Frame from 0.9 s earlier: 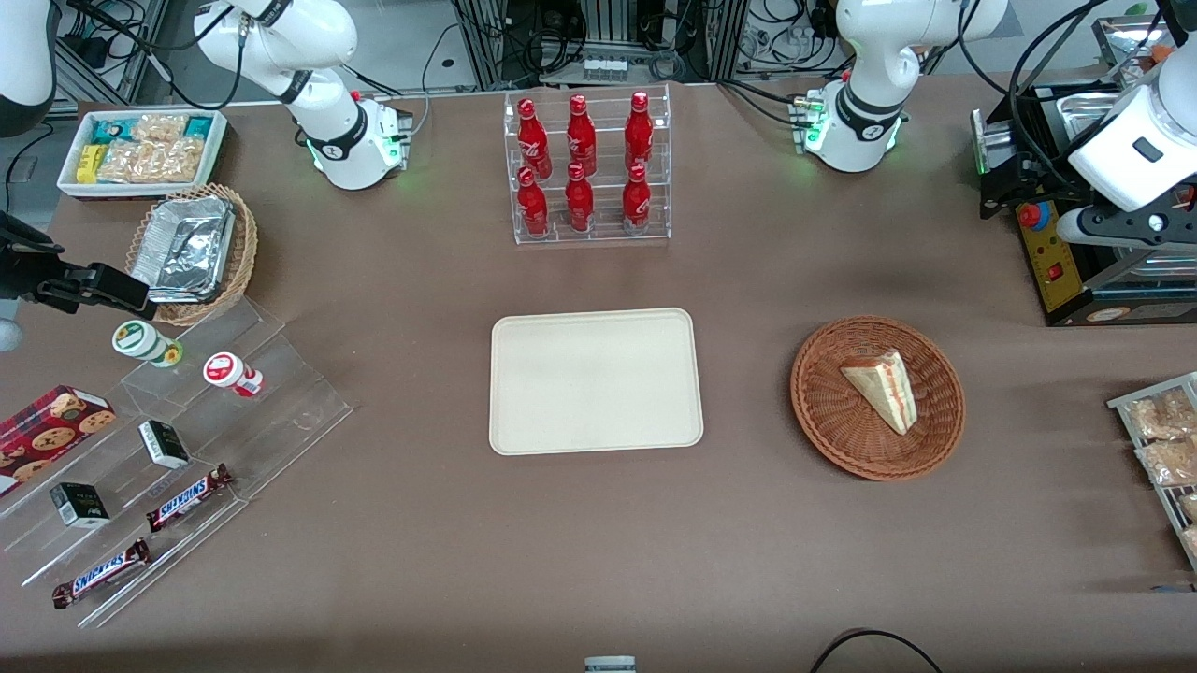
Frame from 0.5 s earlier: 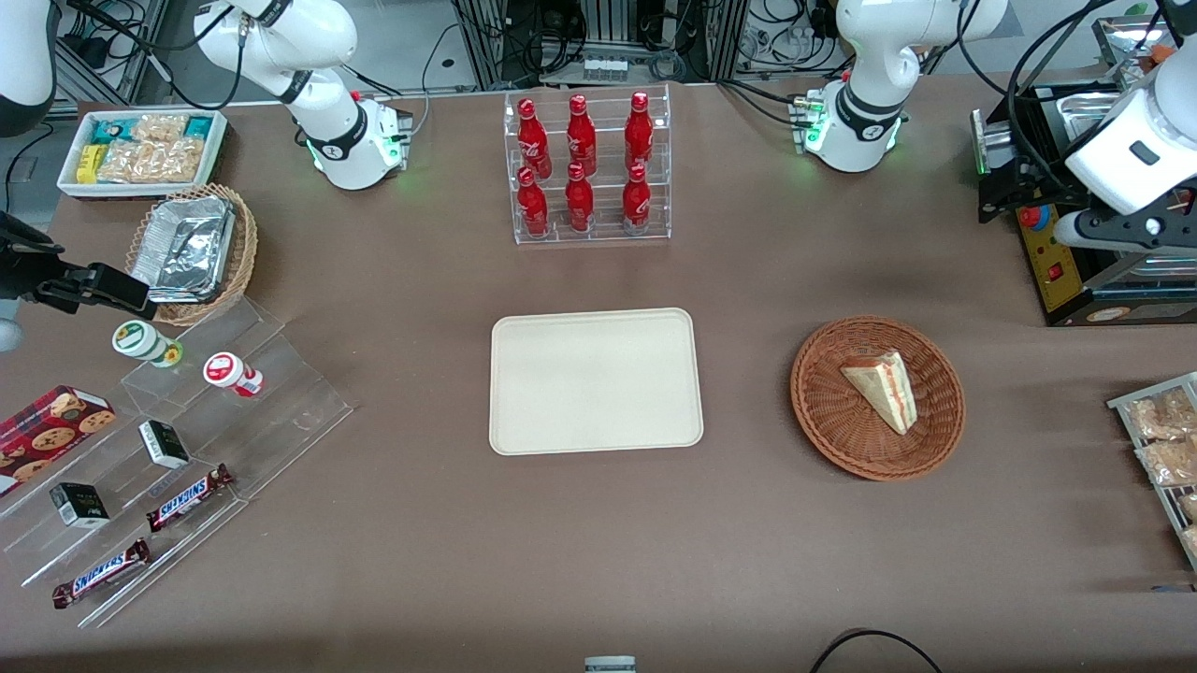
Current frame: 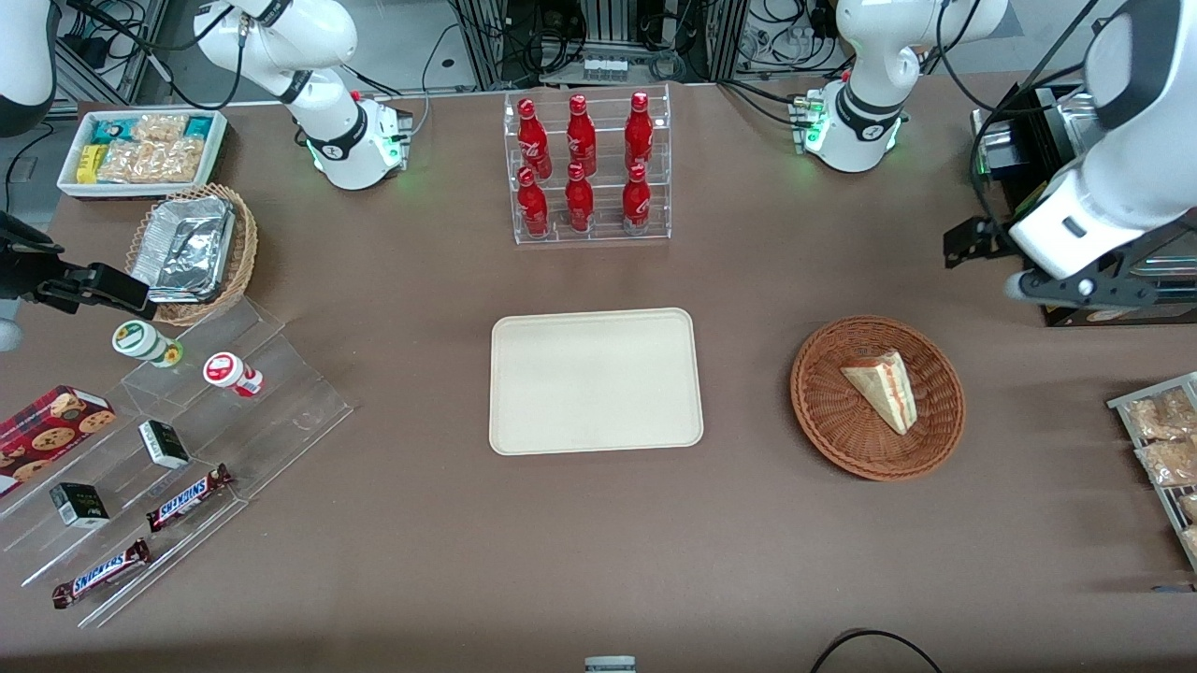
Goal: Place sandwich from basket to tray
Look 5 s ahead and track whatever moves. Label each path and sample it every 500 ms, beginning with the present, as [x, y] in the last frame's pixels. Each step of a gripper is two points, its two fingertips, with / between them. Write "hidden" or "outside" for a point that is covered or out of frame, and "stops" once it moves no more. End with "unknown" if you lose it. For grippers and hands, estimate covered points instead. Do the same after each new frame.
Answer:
triangular sandwich: [883, 389] [883, 389] [883, 389] [883, 389] [883, 389] [883, 389] [883, 389] [883, 389] [885, 389] [874, 383] [798, 378]
gripper: [951, 262]/[1022, 269] [919, 308]/[983, 314] [890, 340]/[946, 345] [885, 350]/[939, 346] [880, 371]/[924, 346] [870, 377]/[910, 348] [867, 378]/[907, 350] [864, 381]/[900, 355] [877, 373]/[891, 363] [873, 364]/[881, 360] [797, 350]/[806, 347]

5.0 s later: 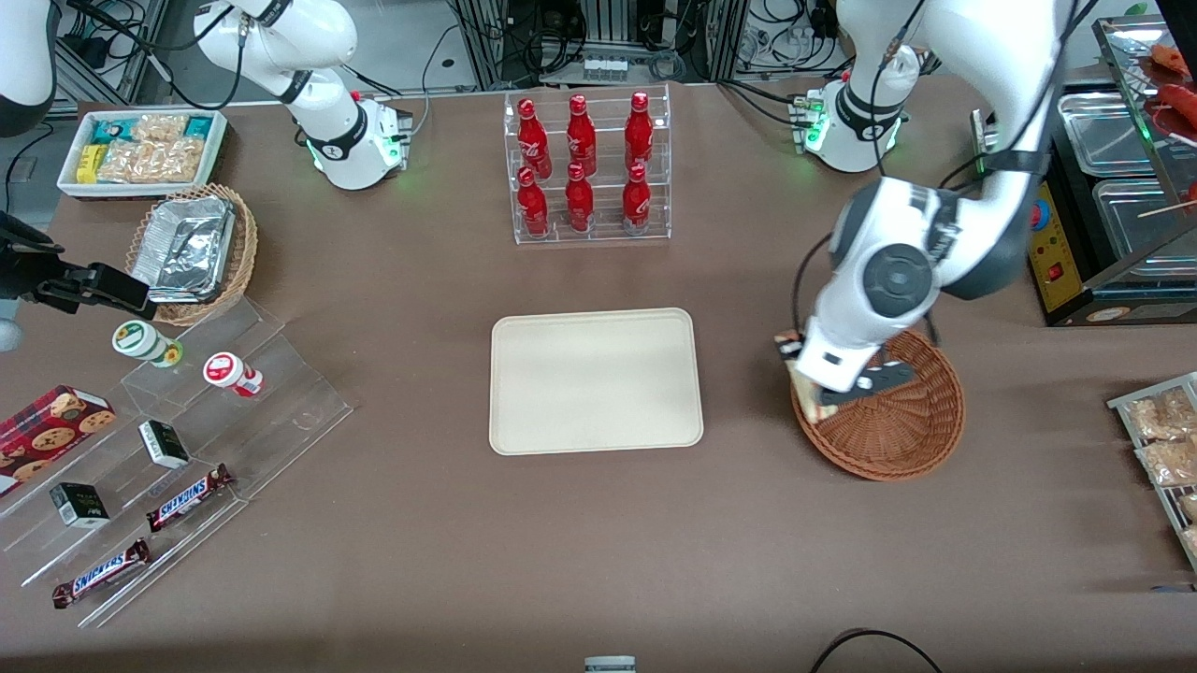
triangular sandwich: [806, 378] [708, 377] [627, 376] [598, 376] stops
gripper: [805, 351]/[814, 348] [696, 345]/[705, 344] [616, 347]/[624, 346] [591, 346]/[598, 345] [592, 350]/[600, 349] [588, 355]/[599, 353] [568, 357]/[613, 346] [563, 348]/[614, 335] [587, 330]/[645, 321] [685, 343]/[750, 340] [780, 327]/[848, 331]

